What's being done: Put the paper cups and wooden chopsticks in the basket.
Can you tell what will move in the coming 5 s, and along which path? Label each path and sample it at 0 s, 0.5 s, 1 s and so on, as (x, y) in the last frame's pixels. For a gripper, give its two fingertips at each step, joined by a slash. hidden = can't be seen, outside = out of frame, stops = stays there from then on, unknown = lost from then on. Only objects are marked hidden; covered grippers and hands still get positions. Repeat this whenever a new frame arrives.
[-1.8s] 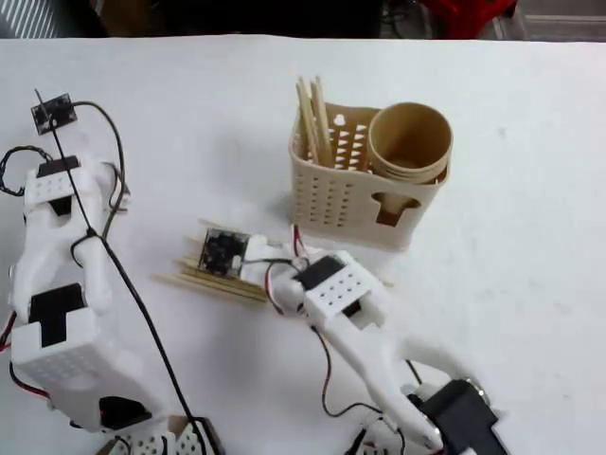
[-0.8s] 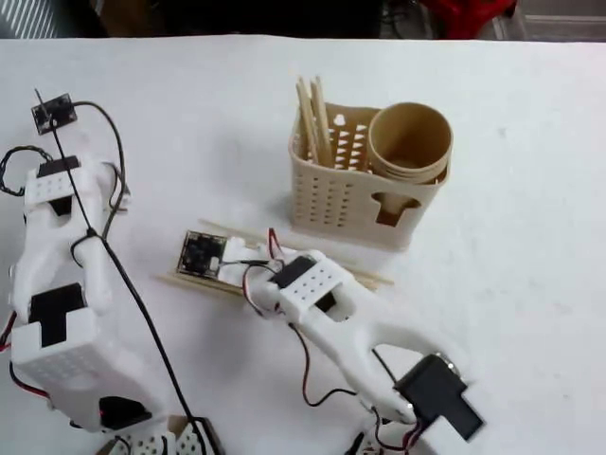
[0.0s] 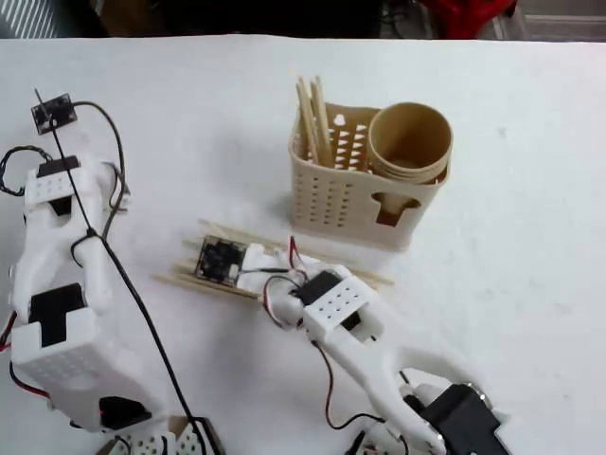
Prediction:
wooden chopstick: (282, 247) (282, 247) (282, 247) (282, 247) (282, 247) (279, 236) (265, 176) (265, 119) (311, 80) (319, 96) (317, 140)
wooden chopstick: (292, 253) (292, 253) (292, 253) (292, 253) (292, 253) (289, 242) (279, 188) (278, 135) (315, 97) (324, 114) hidden
wooden chopstick: (299, 258) (309, 258) (319, 258) (325, 258) stops
right gripper: (279, 263)/(282, 255) (283, 264)/(288, 251) (286, 265)/(293, 248) (285, 266)/(294, 246) (279, 264)/(287, 248) (274, 242)/(278, 235) (256, 177)/(264, 169) (251, 107)/(262, 101) (290, 31)/(313, 34) (301, 36)/(340, 32) (305, 95)/(319, 90)

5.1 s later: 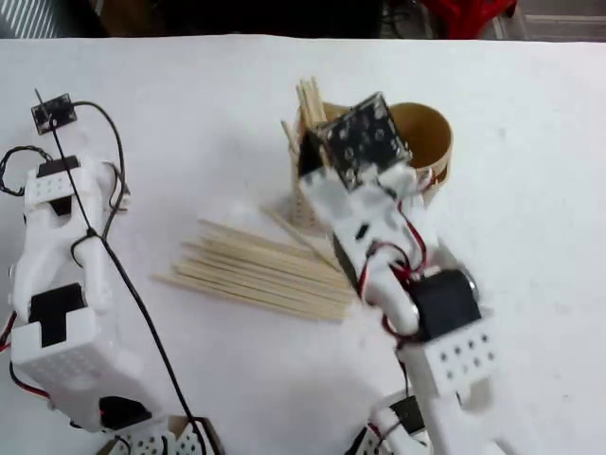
wooden chopstick: (325, 258) (325, 258) (325, 258) (325, 259) (323, 247) (319, 175) (316, 103) (318, 89) (322, 115) (317, 143) (314, 154)
right gripper: (308, 131)/(321, 127) (307, 202)/(321, 192) (308, 258)/(321, 245) (313, 255)/(319, 248) (310, 240)/(317, 234) (305, 155)/(314, 151) (299, 69)/(312, 67) (305, 69)/(318, 67) (318, 121)/(330, 118) (328, 150)/(339, 147) (316, 184)/(324, 180)

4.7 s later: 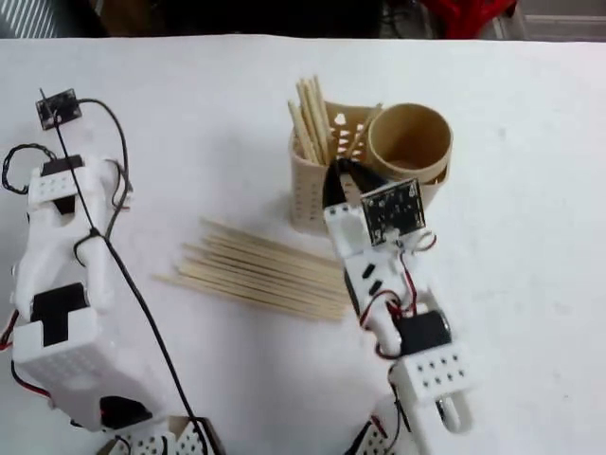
right gripper: (332, 162)/(342, 159) (304, 199)/(312, 195) (276, 235)/(282, 230) (260, 256)/(266, 250) (251, 274)/(256, 267) (255, 285)/(259, 274) (270, 297)/(275, 277) (281, 293)/(287, 269) (289, 275)/(296, 254) (291, 260)/(299, 245) (290, 256)/(297, 245)

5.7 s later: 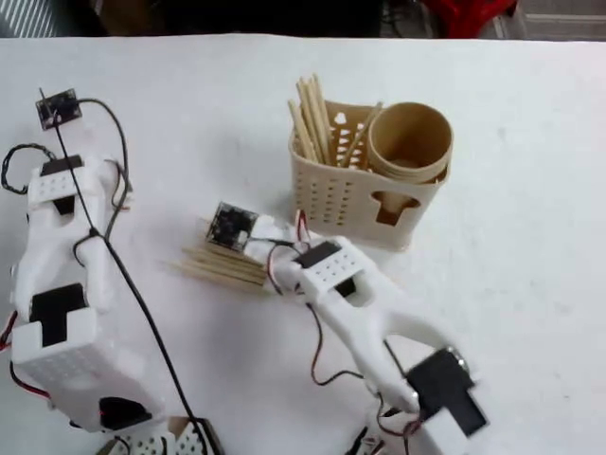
wooden chopstick: (286, 251) (262, 196) (261, 140) (294, 85) (291, 92) (302, 97) (307, 77) (305, 72) (306, 77) (310, 100) (316, 128)
wooden chopstick: (303, 254) hidden hidden (309, 240) (309, 240) (309, 240) (309, 240) (309, 240) (309, 240) hidden hidden
right gripper: (294, 258)/(297, 250) (272, 210)/(278, 203) (265, 152)/(275, 145) (280, 77)/(294, 68) (283, 92)/(295, 85) (299, 109)/(310, 103) (298, 73)/(310, 67) (296, 63)/(307, 58) (301, 71)/(326, 59) (286, 135)/(309, 119) (265, 212)/(280, 195)

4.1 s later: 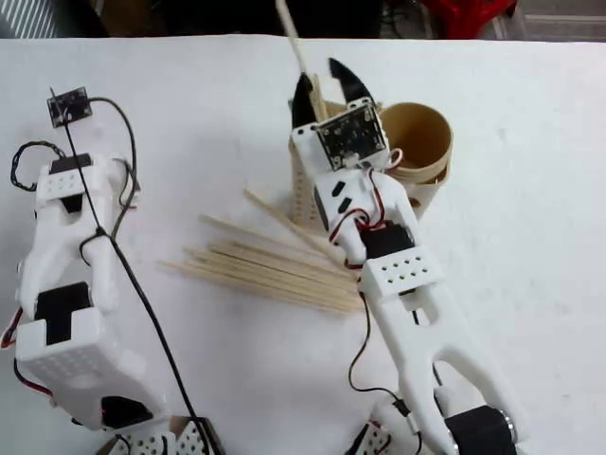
wooden chopstick: (306, 79) (311, 106) (317, 133) (319, 144) stops
right gripper: (303, 73)/(331, 59) (282, 150)/(303, 135) (260, 227)/(275, 210) (263, 272)/(272, 252) (280, 296)/(286, 271) (286, 286)/(292, 264) (289, 283)/(294, 265) (290, 281)/(294, 270) (290, 276)/(294, 268) (289, 270)/(294, 262) (288, 268)/(293, 258)

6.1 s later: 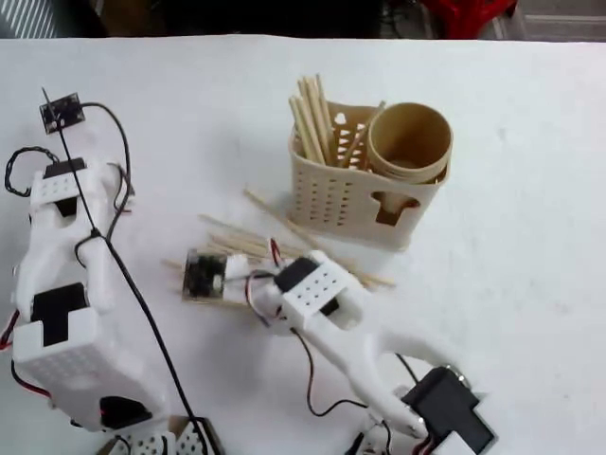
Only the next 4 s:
right gripper: (278, 293)/(282, 270) (281, 285)/(285, 263) (283, 276)/(288, 256) (285, 268)/(292, 249) (292, 276)/(299, 256) (296, 282)/(303, 262) (292, 283)/(298, 267) (290, 279)/(294, 267) (288, 268)/(291, 260)

